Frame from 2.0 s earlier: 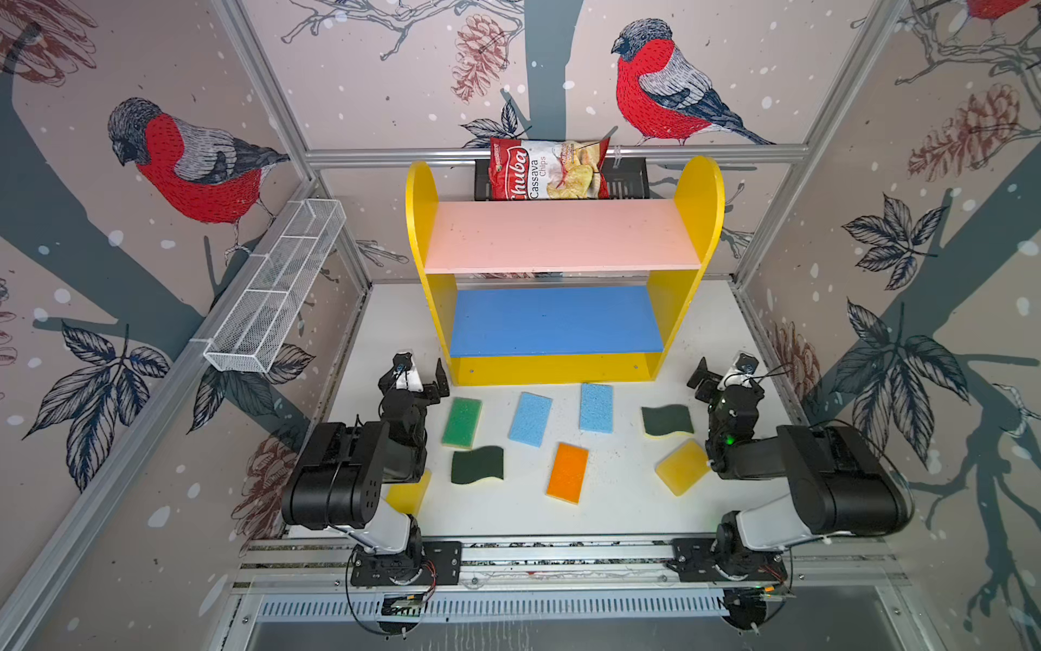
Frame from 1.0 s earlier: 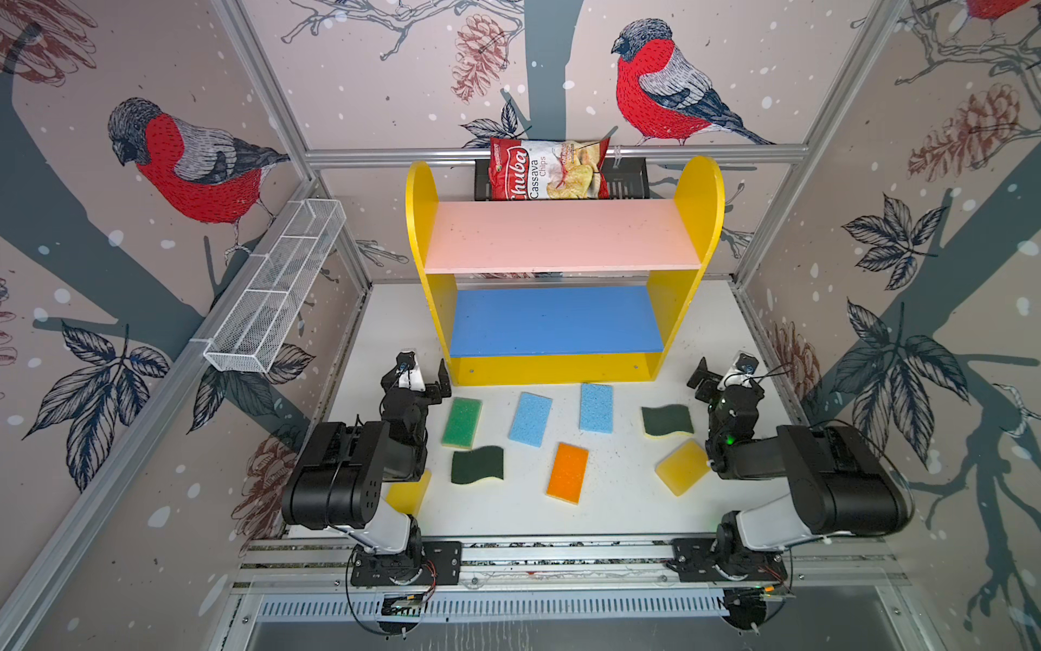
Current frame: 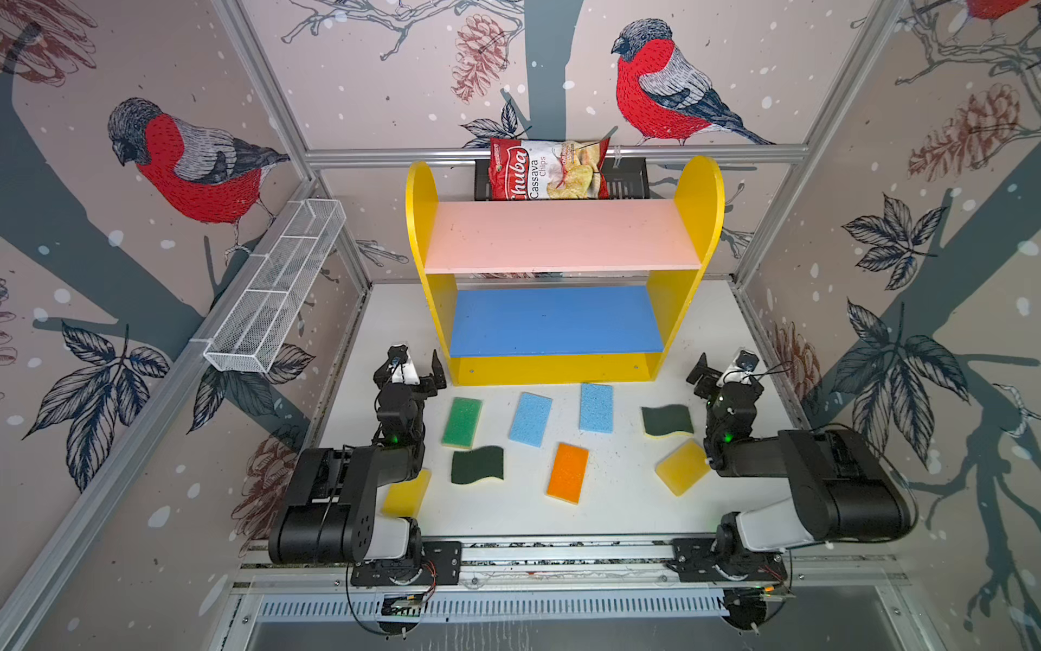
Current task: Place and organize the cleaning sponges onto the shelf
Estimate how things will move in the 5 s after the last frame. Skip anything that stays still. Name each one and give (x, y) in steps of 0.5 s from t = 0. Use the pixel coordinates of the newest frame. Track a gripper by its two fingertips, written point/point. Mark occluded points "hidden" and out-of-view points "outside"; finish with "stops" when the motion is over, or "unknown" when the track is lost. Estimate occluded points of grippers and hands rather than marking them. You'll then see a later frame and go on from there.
robot's left gripper: (394, 357)/(434, 352) (386, 356)/(427, 346) (380, 374)/(419, 358) (372, 398)/(407, 374) (370, 420)/(402, 397) (383, 421)/(413, 400) (397, 427)/(425, 407) (414, 415)/(439, 394) (401, 419)/(434, 397) (403, 417)/(439, 399) (407, 417)/(443, 401)
robot's right gripper: (703, 355)/(744, 371) (715, 341)/(756, 358) (708, 333)/(750, 350) (687, 335)/(728, 355) (672, 350)/(710, 369) (664, 356)/(702, 374) stops

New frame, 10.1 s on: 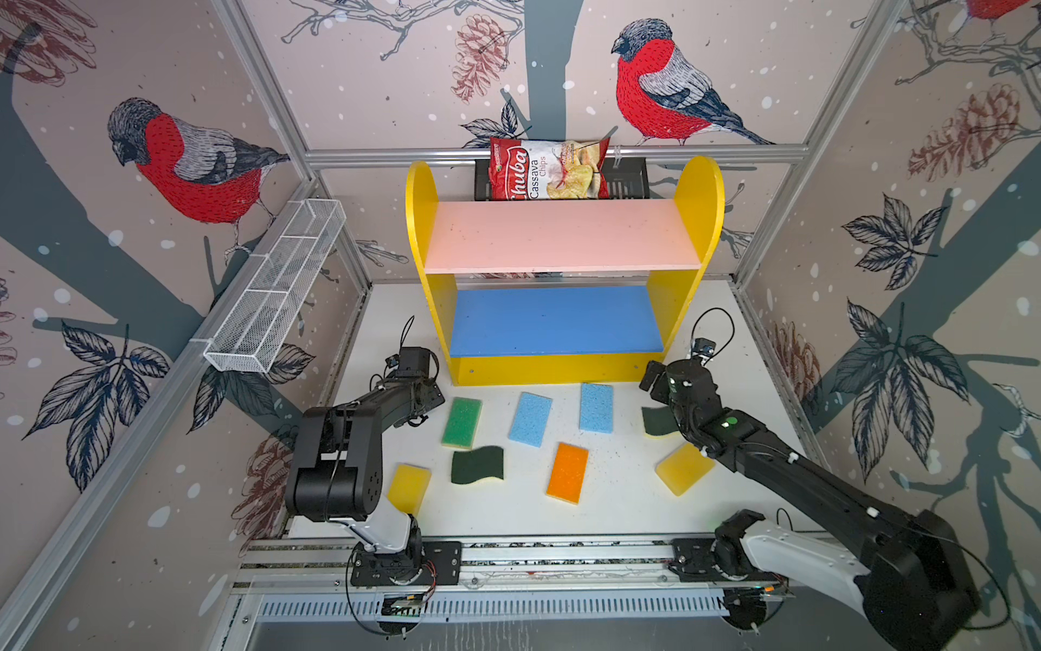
blue sponge: hidden hidden hidden (406, 358) (399, 327) (403, 293) (421, 250) (455, 221) (480, 213) stops
robot's left gripper: (404, 417)/(432, 402) (405, 415)/(428, 403) (407, 415)/(431, 402) (396, 386)/(422, 371) (388, 357)/(418, 345) (383, 327)/(416, 317) (405, 281)/(437, 276) (450, 235)/(481, 233) (468, 237)/(498, 235) (468, 236)/(499, 233) (466, 233)/(502, 227)
robot's right gripper: (649, 364)/(689, 379) (652, 365)/(693, 380) (654, 364)/(695, 379) (658, 361)/(698, 377) (642, 360)/(683, 370) (621, 354)/(664, 355) (613, 351)/(658, 350) (610, 348)/(655, 346) (611, 348)/(656, 347) (614, 350)/(660, 348) (620, 351)/(665, 348)

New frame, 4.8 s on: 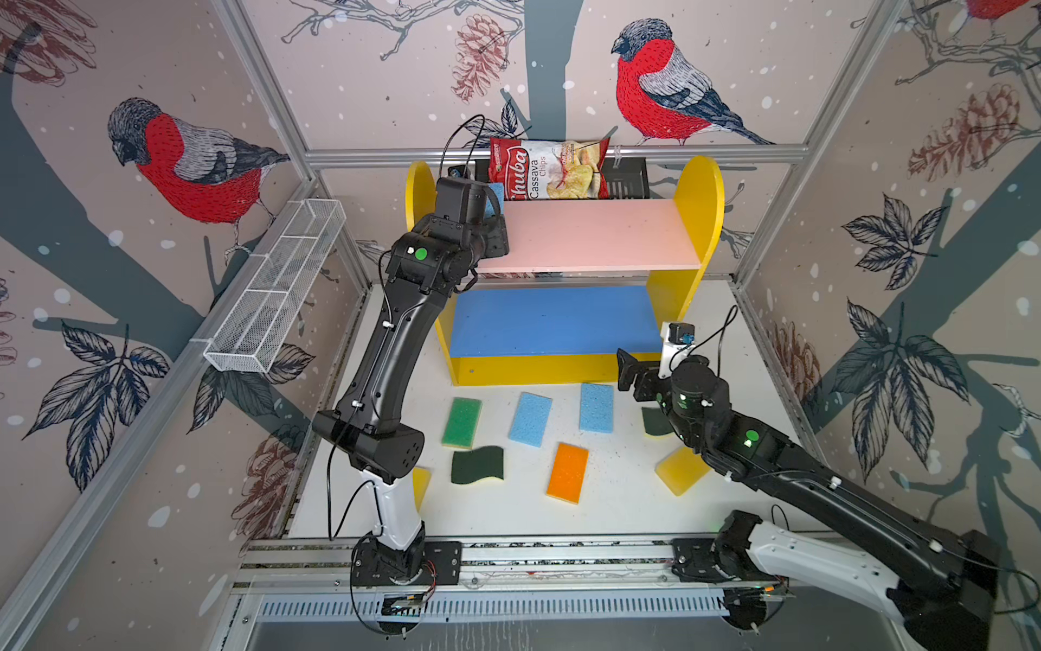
robot's left gripper: (467, 234)/(500, 229) (466, 234)/(503, 228) (463, 241)/(501, 235) (465, 239)/(504, 233) (465, 240)/(506, 234) (458, 245)/(500, 238) (469, 243)/(510, 238) (473, 248)/(514, 244) (466, 243)/(512, 239) (475, 239)/(523, 237) (475, 239)/(512, 236)

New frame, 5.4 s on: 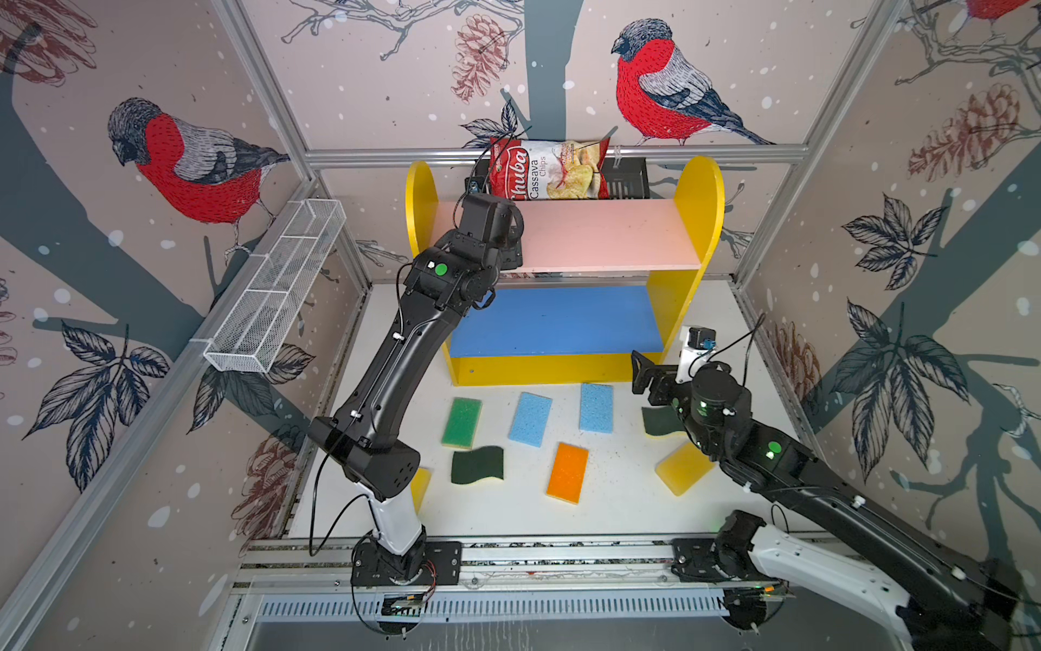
robot's left gripper: (471, 244)/(509, 240) (469, 244)/(511, 241) (465, 246)/(504, 243) (465, 247)/(510, 243) (456, 255)/(506, 252) (450, 284)/(498, 283) (441, 347)/(485, 347) (441, 405)/(480, 403) (461, 418)/(496, 415) (474, 419)/(509, 417) (474, 419)/(509, 417)
robot's right gripper: (634, 353)/(679, 353) (633, 352)/(678, 353) (634, 352)/(678, 353) (634, 353)/(679, 354) (636, 353)/(680, 354) (632, 355)/(677, 357) (615, 378)/(659, 381) (604, 410)/(648, 414) (601, 420)/(644, 425) (588, 420)/(628, 423) (579, 427)/(619, 428)

